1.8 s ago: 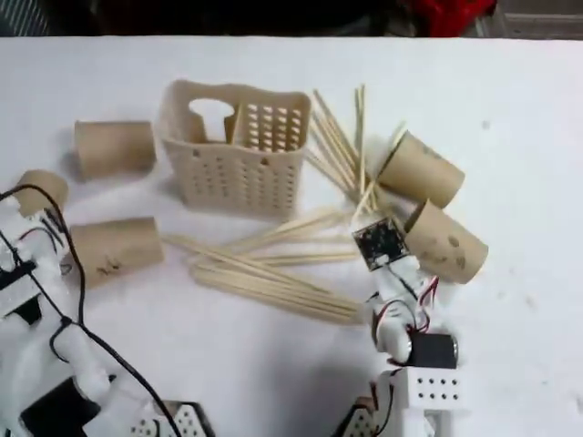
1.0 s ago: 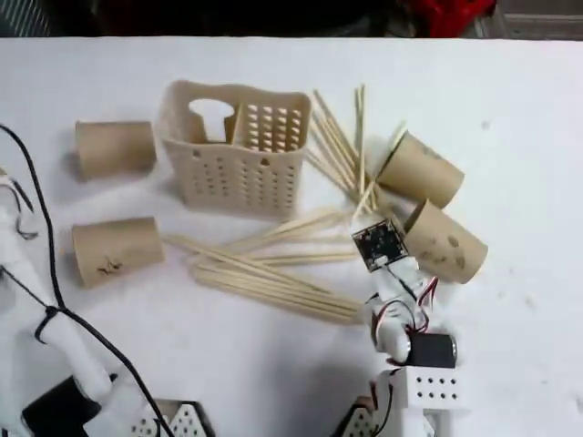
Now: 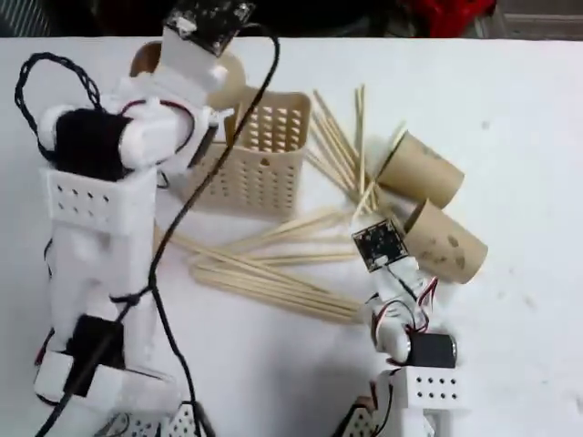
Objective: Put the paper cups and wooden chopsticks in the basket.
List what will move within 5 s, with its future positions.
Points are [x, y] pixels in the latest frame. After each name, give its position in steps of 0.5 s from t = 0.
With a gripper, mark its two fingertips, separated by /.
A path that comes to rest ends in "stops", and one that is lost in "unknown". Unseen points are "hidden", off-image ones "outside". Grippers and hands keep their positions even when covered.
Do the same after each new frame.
brown paper cup: [189, 75] [179, 88] [191, 107] [204, 125] stops
brown paper cup: [117, 250] [117, 250] [117, 250] [117, 250] [117, 250] [117, 250] [117, 250] [117, 251] [130, 252] [164, 250] [175, 243]
wooden chopsticks: [245, 264] [245, 264] [245, 264] [245, 264] [245, 264] [245, 264] [245, 264] [245, 264] [251, 263] [265, 263] [274, 265]
left gripper: [171, 91]/[216, 116] [167, 99]/[205, 126] [158, 103]/[196, 122] [120, 116]/[157, 125] [6, 162]/[34, 166] [39, 184]/[79, 183] [50, 225]/[102, 223] [60, 239]/[116, 234] [85, 239]/[140, 231] [129, 235]/[186, 231] [164, 230]/[215, 232]

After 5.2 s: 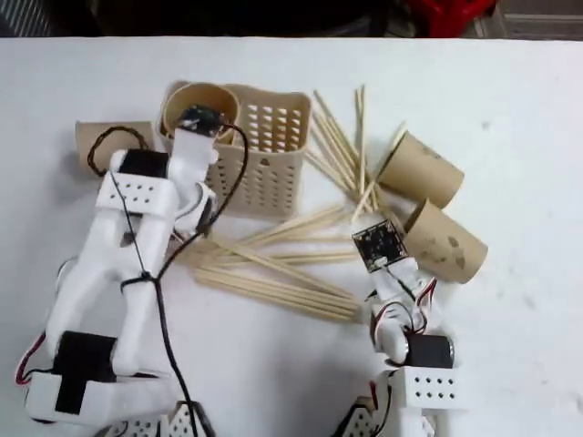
brown paper cup: [166, 240] [91, 164] [44, 86] [127, 89] [195, 95] [201, 108] [202, 109] [203, 113] [203, 118] stops
left gripper: [164, 230]/[204, 233] [98, 187]/[142, 196] [56, 120]/[108, 131] [130, 115]/[176, 133] [188, 107]/[230, 128] [193, 98]/[228, 106] [202, 98]/[233, 101] [214, 104]/[246, 110] [150, 102]/[184, 103] [59, 106]/[88, 100] [32, 131]/[55, 123]

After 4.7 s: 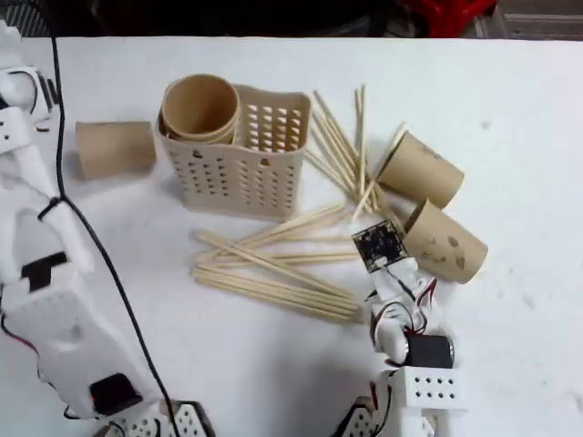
brown paper cup: [115, 148] [118, 150] [119, 151] [119, 151] [111, 157] [90, 173] [77, 182] [77, 182] [64, 195] [43, 217] [37, 238]
left gripper: [32, 114]/[57, 106] [32, 142]/[53, 134] [27, 150]/[46, 140] [67, 126]/[89, 117] [89, 132]/[109, 125] outside outside [41, 182]/[63, 174] outside outside outside

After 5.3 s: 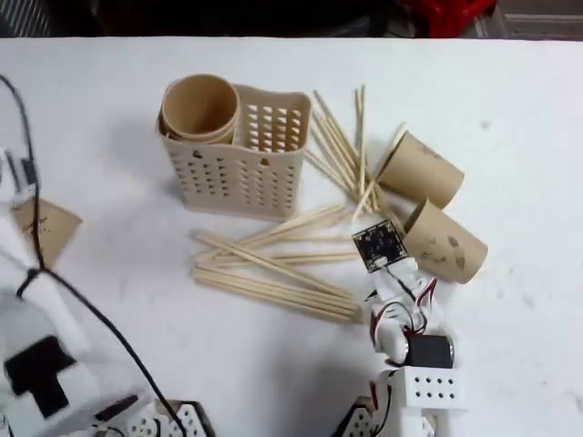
brown paper cup: [38, 239] [39, 248] [31, 253] [27, 252] [20, 274] [12, 302] [7, 326] [5, 251] [27, 163] [156, 104] [207, 88]
left gripper: [14, 189]/[36, 180] [35, 205]/[65, 196] [23, 213]/[60, 200] [6, 224]/[41, 205] outside outside outside outside outside [173, 95]/[194, 92] [176, 97]/[196, 94]

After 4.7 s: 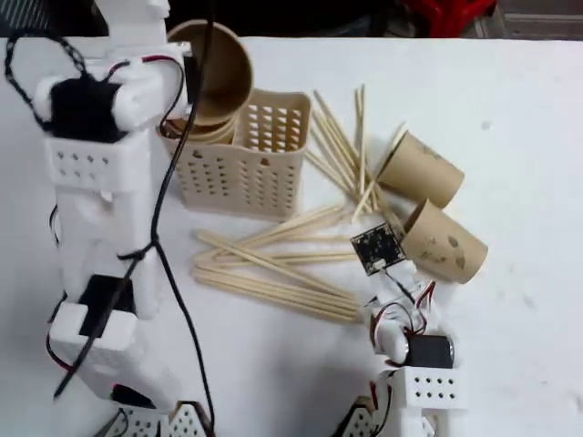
brown paper cup: [208, 81] [207, 93] [205, 105] [204, 112] stops
brown paper cup: [442, 243] [442, 243] [442, 243] [442, 243] [442, 243] [442, 243] [442, 243] [442, 243] [442, 243] [449, 244] [492, 293]
left gripper: [173, 95]/[194, 92] [178, 99]/[198, 95] [182, 104]/[202, 99] [185, 106]/[203, 102] [168, 92]/[192, 85] [144, 103]/[177, 97] [154, 178]/[187, 177] [189, 230]/[218, 236] stops
right gripper: [369, 302]/[382, 296] [369, 302]/[382, 296] [369, 302]/[382, 296] [369, 302]/[382, 296] [369, 302]/[382, 296] [379, 296]/[392, 291] [414, 272]/[432, 271] [446, 242]/[470, 244] [401, 218]/[435, 216] [423, 216]/[444, 218] [479, 258]/[493, 259]

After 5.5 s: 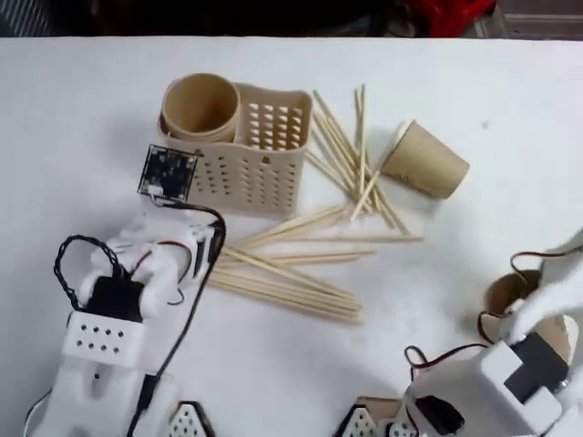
brown paper cup: [528, 315] [539, 310] [396, 161] [229, 82] [200, 91] [201, 99] [203, 107] stops
brown paper cup: [424, 161] [424, 161] [424, 161] [424, 161] [424, 161] [424, 161] [424, 161] [424, 161] [424, 161] [446, 163] [481, 167]
left gripper: [193, 233]/[221, 239] [193, 233]/[221, 239] [133, 214]/[162, 209] [127, 211]/[157, 205] [127, 211]/[157, 205] [127, 211]/[157, 205] [127, 211]/[157, 205] [129, 212]/[159, 205] stops
right gripper: [533, 281]/[547, 284] [558, 289]/[570, 292] [416, 159]/[438, 158] [259, 71]/[283, 63] [241, 89]/[260, 82] [319, 114]/[342, 111] [397, 140]/[424, 139] [433, 155]/[462, 155] [403, 149]/[435, 147] [419, 144]/[447, 144] [482, 148]/[502, 150]

